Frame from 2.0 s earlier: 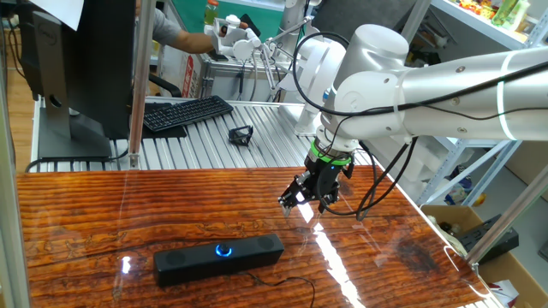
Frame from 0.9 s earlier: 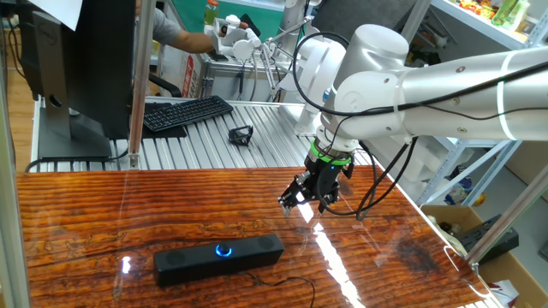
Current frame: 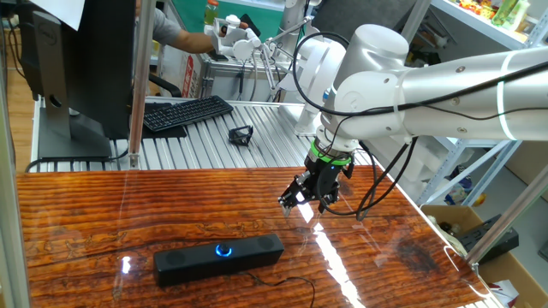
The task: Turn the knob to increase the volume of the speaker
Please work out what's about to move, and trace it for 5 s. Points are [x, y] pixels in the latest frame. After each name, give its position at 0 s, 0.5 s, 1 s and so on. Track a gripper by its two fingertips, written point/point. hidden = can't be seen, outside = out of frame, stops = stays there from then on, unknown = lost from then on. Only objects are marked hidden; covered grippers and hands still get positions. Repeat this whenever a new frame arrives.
gripper: [284, 216]/[318, 212] [284, 215]/[317, 213] [292, 217]/[306, 218] [298, 218]/[300, 218] [298, 218]/[300, 218] [298, 218]/[300, 218] [298, 218]/[300, 218] [299, 218]/[299, 218] [299, 219]/[299, 219] [294, 220]/[294, 220] [284, 225]/[284, 225]

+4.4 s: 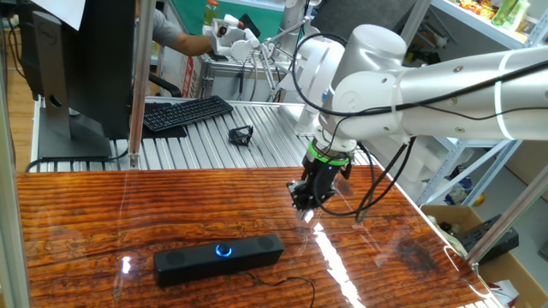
gripper: [297, 219]/[297, 219] [288, 223]/[288, 223] [278, 228]/[278, 228] [269, 234]/[269, 234] [259, 235]/[259, 235] [249, 236]/[249, 236] [244, 237]/[244, 237] stops

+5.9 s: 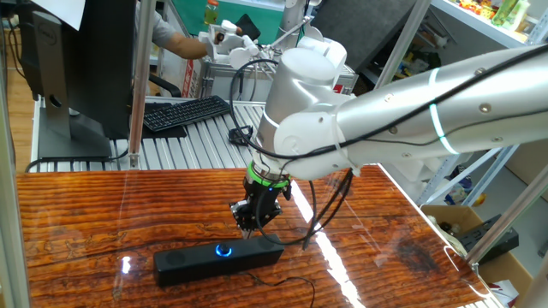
gripper: [244, 237]/[244, 237] [244, 237]/[244, 237] [244, 237]/[244, 237] [244, 237]/[244, 237] [244, 237]/[244, 237] [243, 238]/[243, 238] [236, 242]/[236, 242] [230, 242]/[230, 242] [228, 242]/[228, 242] [225, 241]/[225, 241] [221, 238]/[221, 238]

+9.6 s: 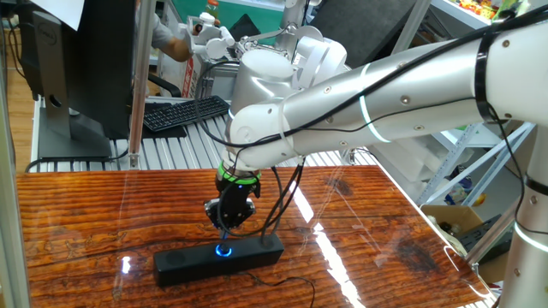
gripper: [221, 237]/[221, 237] [222, 237]/[222, 237] [223, 239]/[223, 239] [224, 243]/[224, 243] [225, 245]/[225, 245] [224, 246]/[224, 246] [221, 247]/[227, 246] [215, 249]/[231, 247] stops

